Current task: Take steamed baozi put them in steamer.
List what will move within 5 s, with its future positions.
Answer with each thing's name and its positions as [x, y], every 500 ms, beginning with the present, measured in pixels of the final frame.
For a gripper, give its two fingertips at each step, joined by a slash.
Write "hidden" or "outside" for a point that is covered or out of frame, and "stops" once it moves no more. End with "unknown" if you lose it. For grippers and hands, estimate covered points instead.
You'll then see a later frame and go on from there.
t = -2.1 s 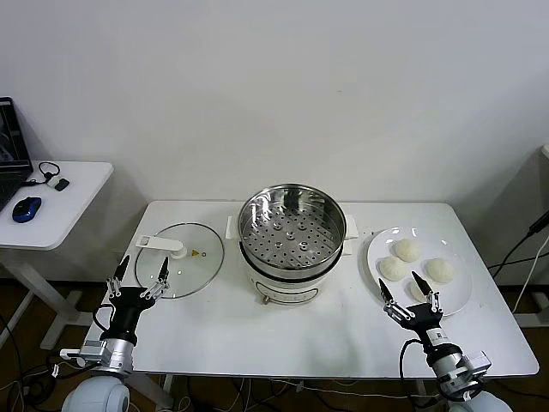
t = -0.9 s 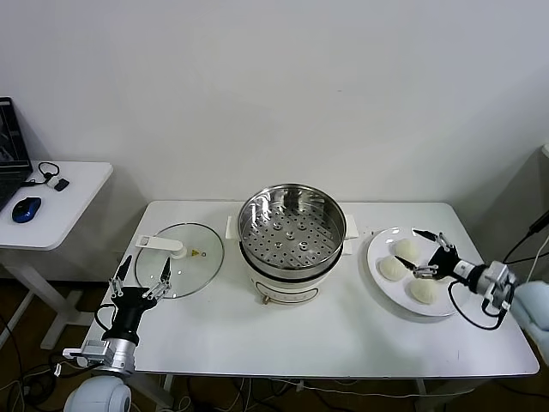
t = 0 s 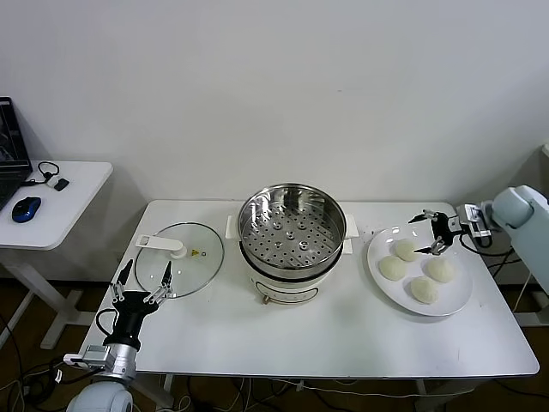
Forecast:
white baozi: [407, 250] [407, 250] [407, 250] [407, 250] [407, 250] [407, 249] [405, 237] [396, 205] [352, 181] [309, 189] [291, 198]
robot's right gripper: [411, 223]/[416, 252] [411, 228]/[420, 255] [407, 236]/[416, 261] [407, 238]/[415, 264] [405, 238]/[412, 262] [406, 241]/[412, 261] [406, 228]/[413, 248] [391, 191]/[402, 212] [339, 170]/[356, 189] [292, 186]/[314, 199] [280, 196]/[303, 204]

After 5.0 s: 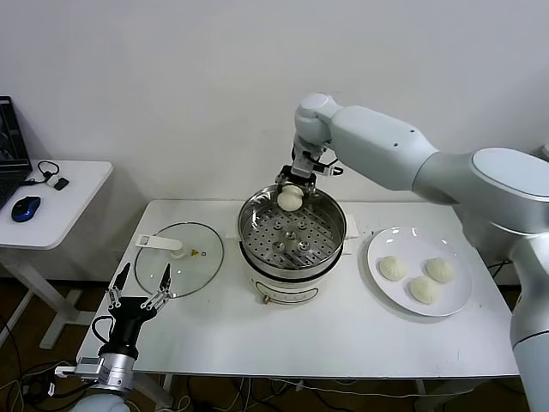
white baozi: [291, 198] [294, 204] [297, 207] stops
robot's right gripper: [280, 196]/[303, 204] [284, 203]/[307, 210] [285, 206]/[312, 213] [286, 202]/[314, 211] [314, 178]/[340, 196] [375, 186]/[393, 212] [398, 228]/[412, 254] [392, 249]/[404, 275] [386, 255]/[396, 281] stops

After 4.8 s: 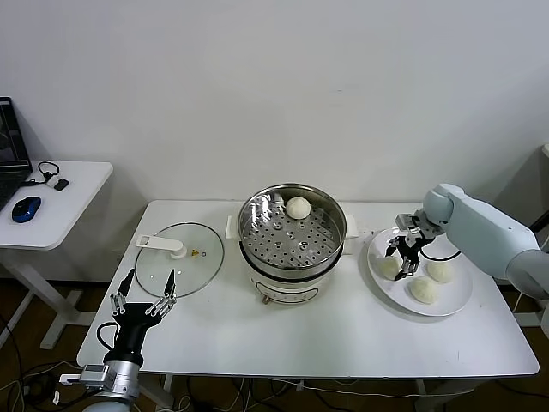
white baozi: [390, 268] [388, 246] [386, 223] [359, 193] [305, 194] [271, 216] [268, 224] [267, 232] stops
robot's right gripper: [386, 260]/[395, 281] [387, 251]/[396, 272] [383, 215]/[391, 237] [350, 184]/[358, 208] [296, 189]/[304, 212] [266, 210]/[274, 233] [263, 217]/[270, 239] [263, 218]/[271, 243] [273, 209]/[283, 233] [327, 183]/[341, 209] [393, 206]/[409, 235]

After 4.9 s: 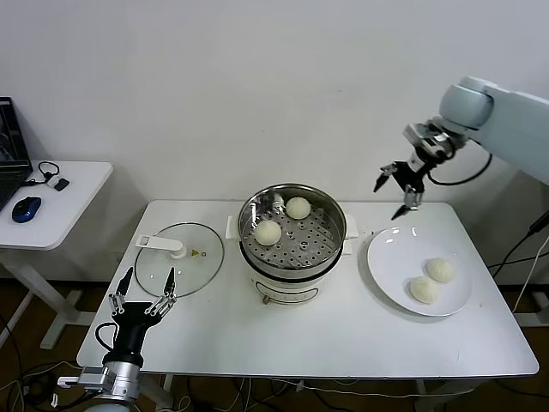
white baozi: [424, 289] [424, 289] [424, 289] [424, 289] [424, 289] [423, 289] [422, 286] [413, 270] [383, 249] [343, 230] [315, 224]
robot's right gripper: [382, 197]/[398, 226] [411, 240]/[429, 269] [422, 265]/[439, 293] [419, 277]/[436, 305] [415, 278]/[431, 306] [415, 277]/[430, 304] [416, 280]/[428, 301] [407, 262]/[421, 284] [377, 226]/[396, 248] [331, 211]/[354, 231] [290, 224]/[316, 237]

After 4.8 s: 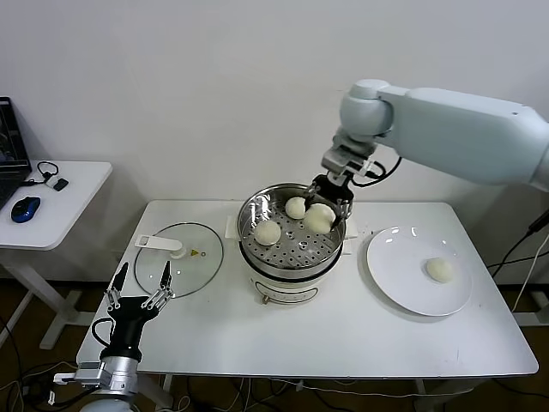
white baozi: [319, 219] [308, 231] [297, 243] [287, 253] stops
robot's left gripper: [127, 259]/[168, 257] [126, 257]/[167, 255] [126, 258]/[167, 256] [127, 260]/[167, 257] [127, 260]/[168, 257] [129, 258]/[170, 256] [133, 257]/[173, 256] [137, 257]/[177, 256] stops
robot's right gripper: [303, 217]/[329, 233] [283, 235]/[310, 246] [281, 250]/[308, 258] [274, 253]/[300, 262] [269, 251]/[301, 262] [283, 231]/[315, 244] [340, 189]/[365, 212] [406, 196]/[419, 224] [434, 228]/[445, 256] [442, 250]/[454, 278] [439, 255]/[449, 282]

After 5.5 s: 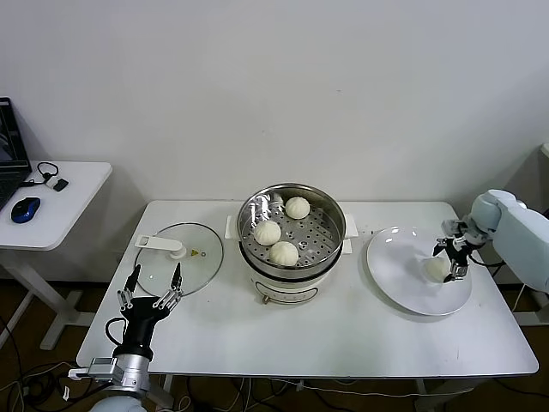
white baozi: [438, 270] [437, 267] [433, 253] [409, 216] [365, 201] [335, 209] [317, 225] [317, 231] [317, 236] stops
robot's left gripper: [140, 261]/[179, 259] [139, 261]/[179, 259] [142, 260]/[181, 259] [153, 263]/[191, 262] [160, 257]/[199, 258] [153, 260]/[193, 260] [151, 262]/[191, 262] stops
robot's right gripper: [435, 257]/[444, 284] [435, 260]/[443, 282] [432, 245]/[440, 267] [404, 205]/[413, 229] [360, 190]/[368, 214] [320, 201]/[328, 224] [313, 216]/[321, 239] [313, 222]/[321, 244] [312, 223]/[322, 248] [310, 211]/[319, 237] [319, 193]/[325, 221]

